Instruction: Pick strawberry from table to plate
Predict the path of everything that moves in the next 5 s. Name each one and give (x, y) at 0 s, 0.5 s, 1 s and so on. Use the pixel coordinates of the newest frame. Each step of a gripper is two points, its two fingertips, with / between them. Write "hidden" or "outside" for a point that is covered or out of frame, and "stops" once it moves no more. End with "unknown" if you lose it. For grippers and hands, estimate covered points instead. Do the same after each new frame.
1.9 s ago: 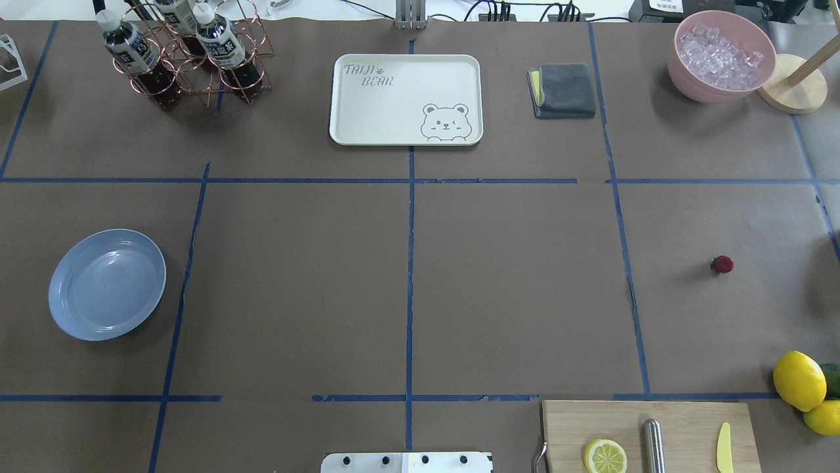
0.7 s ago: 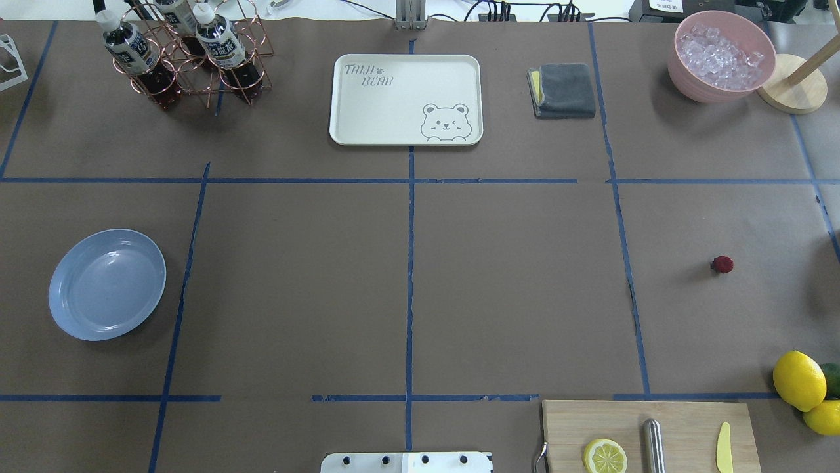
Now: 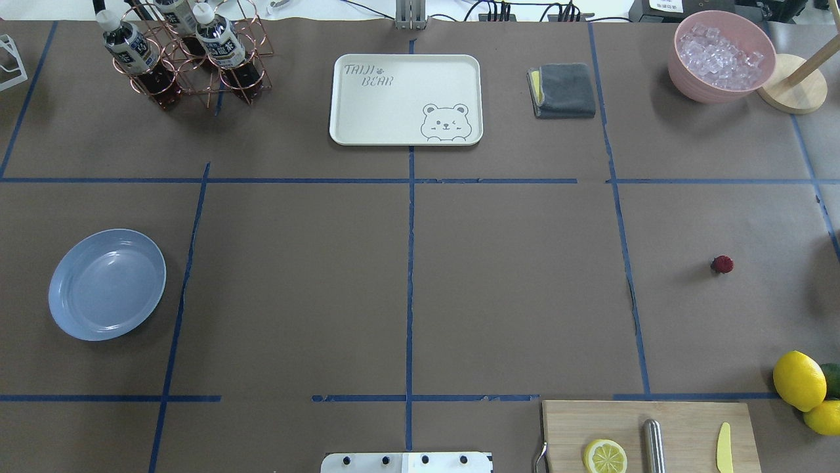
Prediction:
blue plate: (108, 284) (108, 284) (108, 284) (108, 284) (108, 284) (114, 282) (162, 263) (296, 282) (407, 299) (413, 299) (413, 290)
robot's left gripper: outside outside/(1, 242) (25, 251)/(62, 264) (43, 260)/(77, 274) (59, 261)/(87, 273) (78, 265)/(85, 268) (119, 250)/(122, 251) (283, 265)/(285, 265) (357, 301)/(359, 301) (363, 293)/(365, 293) (363, 287)/(367, 287)

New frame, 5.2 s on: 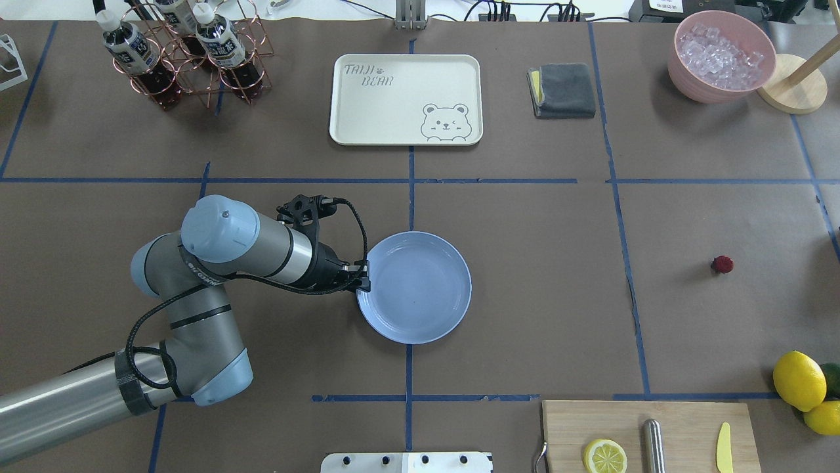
red strawberry: (722, 264) (722, 264) (722, 264) (722, 264) hidden hidden (592, 258) (494, 271) hidden hidden hidden
robot's left gripper: (363, 288)/(368, 287) (353, 286)/(379, 282) (341, 286)/(380, 278) (340, 284)/(380, 276) (340, 281)/(380, 272) (341, 280)/(381, 271) (323, 281)/(363, 273) (263, 269)/(302, 264) (202, 268)/(242, 264) stops
robot's right gripper: (839, 235)/outside (771, 250)/(814, 244) (720, 259)/(765, 253) (704, 262)/(747, 258) (698, 267)/(727, 264) (687, 257)/(702, 255) (572, 257)/(589, 261) (436, 280)/(453, 288) (398, 279)/(414, 287) (402, 283)/(418, 291) (407, 285)/(423, 292)

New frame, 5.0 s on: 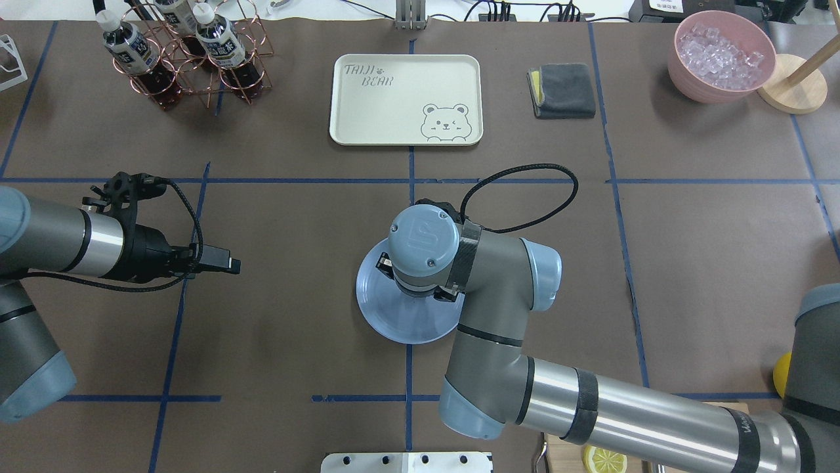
robot's left gripper: (198, 272)/(239, 268) (200, 271)/(241, 267) (160, 256)/(200, 257) (38, 221)/(79, 238) outside outside outside outside stops
robot's right gripper: (407, 285)/(423, 292) (399, 274)/(434, 290) (512, 244)/(564, 261) (704, 226)/(758, 224) outside outside outside outside outside stops

